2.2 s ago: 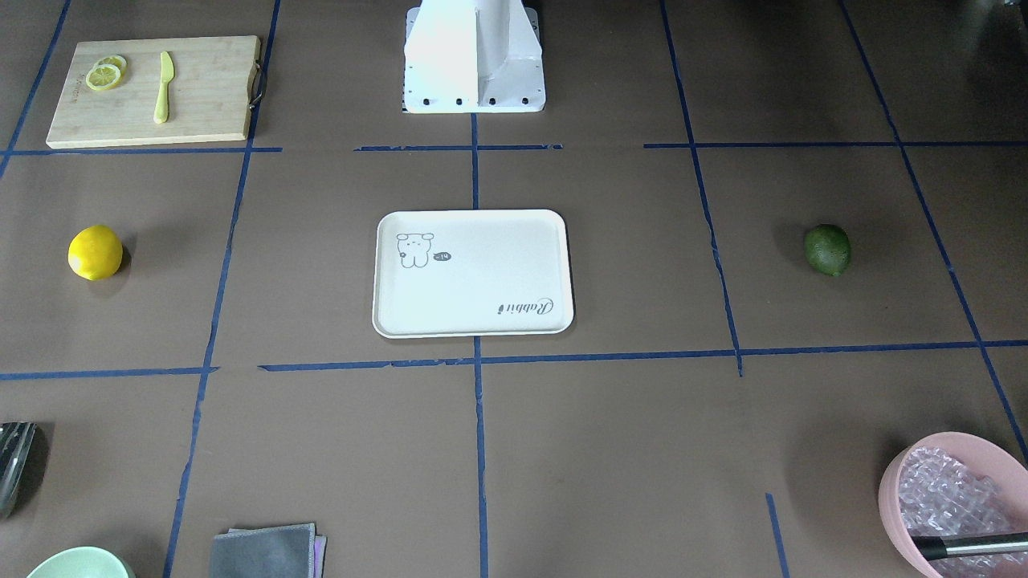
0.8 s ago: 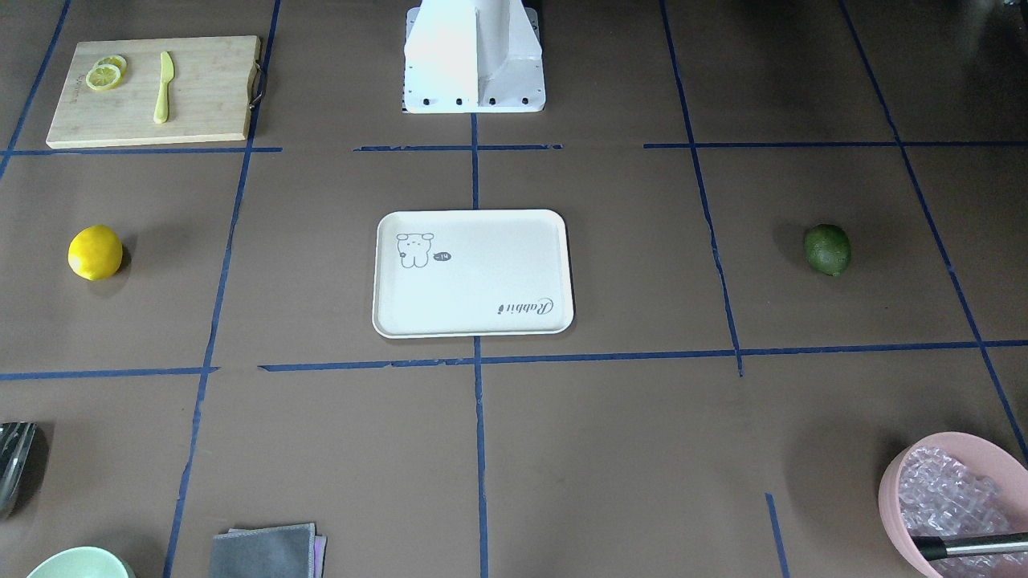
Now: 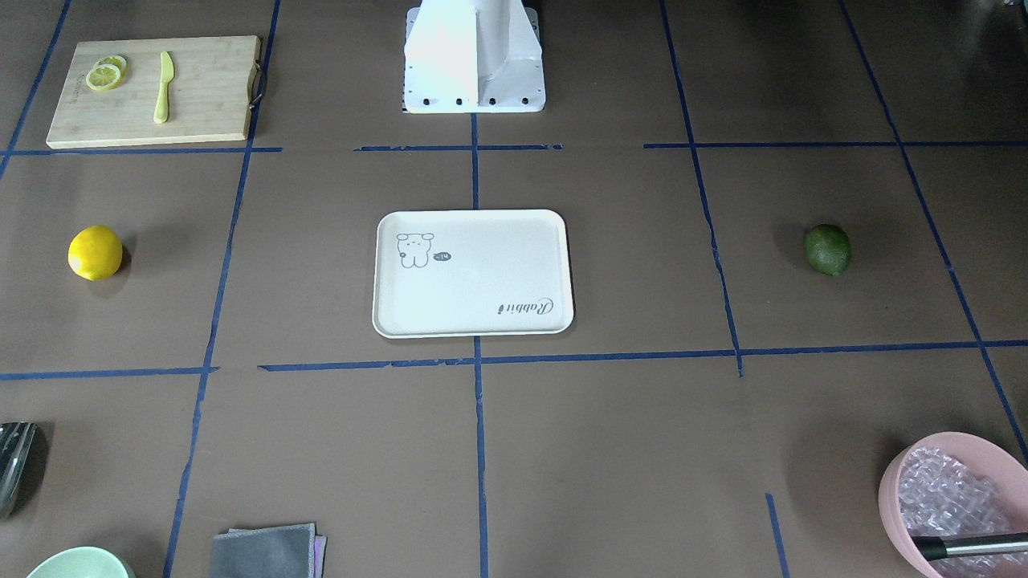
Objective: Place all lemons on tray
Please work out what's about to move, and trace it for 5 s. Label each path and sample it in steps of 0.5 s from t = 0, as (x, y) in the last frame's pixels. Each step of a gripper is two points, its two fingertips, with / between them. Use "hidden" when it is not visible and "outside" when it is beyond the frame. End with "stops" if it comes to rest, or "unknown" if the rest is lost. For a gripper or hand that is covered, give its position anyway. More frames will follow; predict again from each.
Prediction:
yellow lemon: (95, 252) (95, 252) (95, 252) (95, 252) (95, 252) (95, 252) (128, 249) (203, 244) (293, 249) (382, 253) (425, 255)
robot's right gripper: outside (11, 229)/outside (87, 236)/(29, 246) (111, 243)/(52, 249) (115, 251)/(56, 256) (125, 252)/(67, 257) (134, 254)/(93, 259) (232, 243)/(194, 251) (384, 245)/(346, 247) (439, 258)/(401, 256) (447, 263)/(410, 260)

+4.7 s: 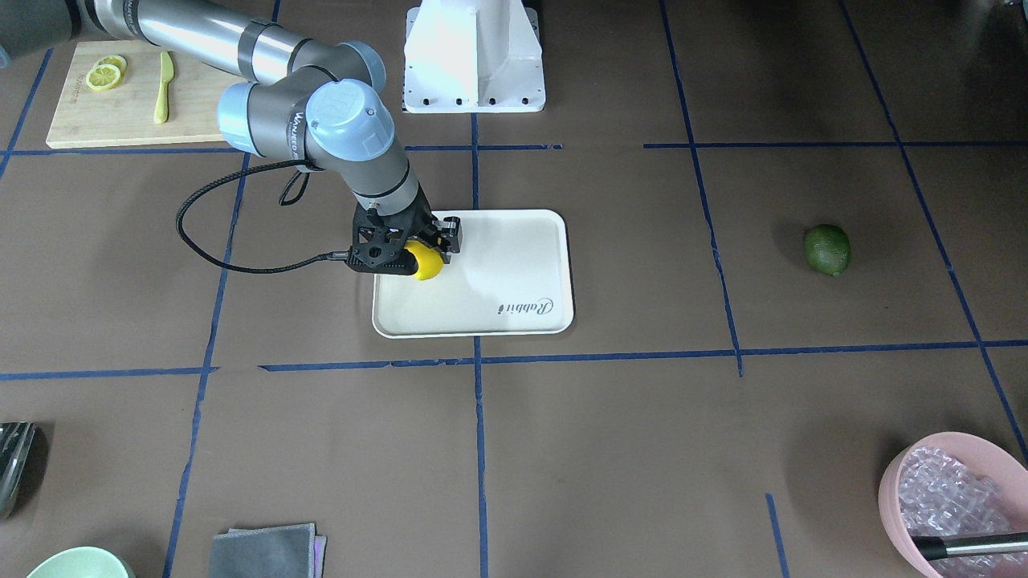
dark green lemon: (827, 249) (827, 249) (827, 249) (827, 249) (827, 249) (827, 249) (827, 249) (827, 249) (827, 249) (827, 249) (795, 248)
robot's left gripper: outside outside outside outside outside/(983, 192) (935, 223)/(881, 214) (887, 236)/(834, 229) (868, 246)/(816, 239) (857, 251)/(807, 244) (846, 256)/(796, 249) (834, 257)/(793, 251)
robot's right gripper: (445, 260)/(407, 258) (448, 262)/(411, 259) (451, 259)/(411, 257) (459, 251)/(405, 250) (386, 215)/(328, 213) (276, 213)/(216, 215) (253, 218)/(193, 221) stops

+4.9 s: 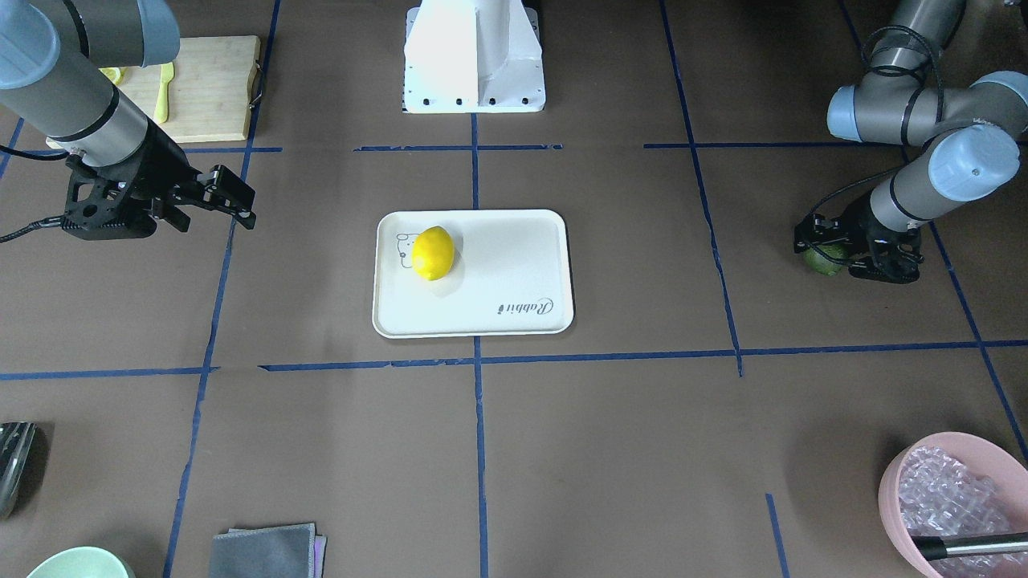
dark green lemon: (827, 249) (710, 246) (593, 242) (530, 243) (519, 247) stops
robot's left gripper: (840, 256)/(793, 249) (774, 268)/(738, 266) (610, 248)/(573, 247) (535, 250)/(497, 251) (532, 252)/(495, 254) (535, 251)/(491, 253) (564, 244)/(510, 246) (693, 216)/(638, 211) (883, 217)/(823, 203) outside/(1006, 211) outside
robot's right gripper: (252, 224)/(191, 227) (252, 225)/(191, 227) (232, 227)/(172, 229) (213, 230)/(152, 232) (213, 230)/(151, 232) (212, 231)/(150, 233) (181, 235)/(117, 238) (74, 239)/(5, 247) outside outside outside

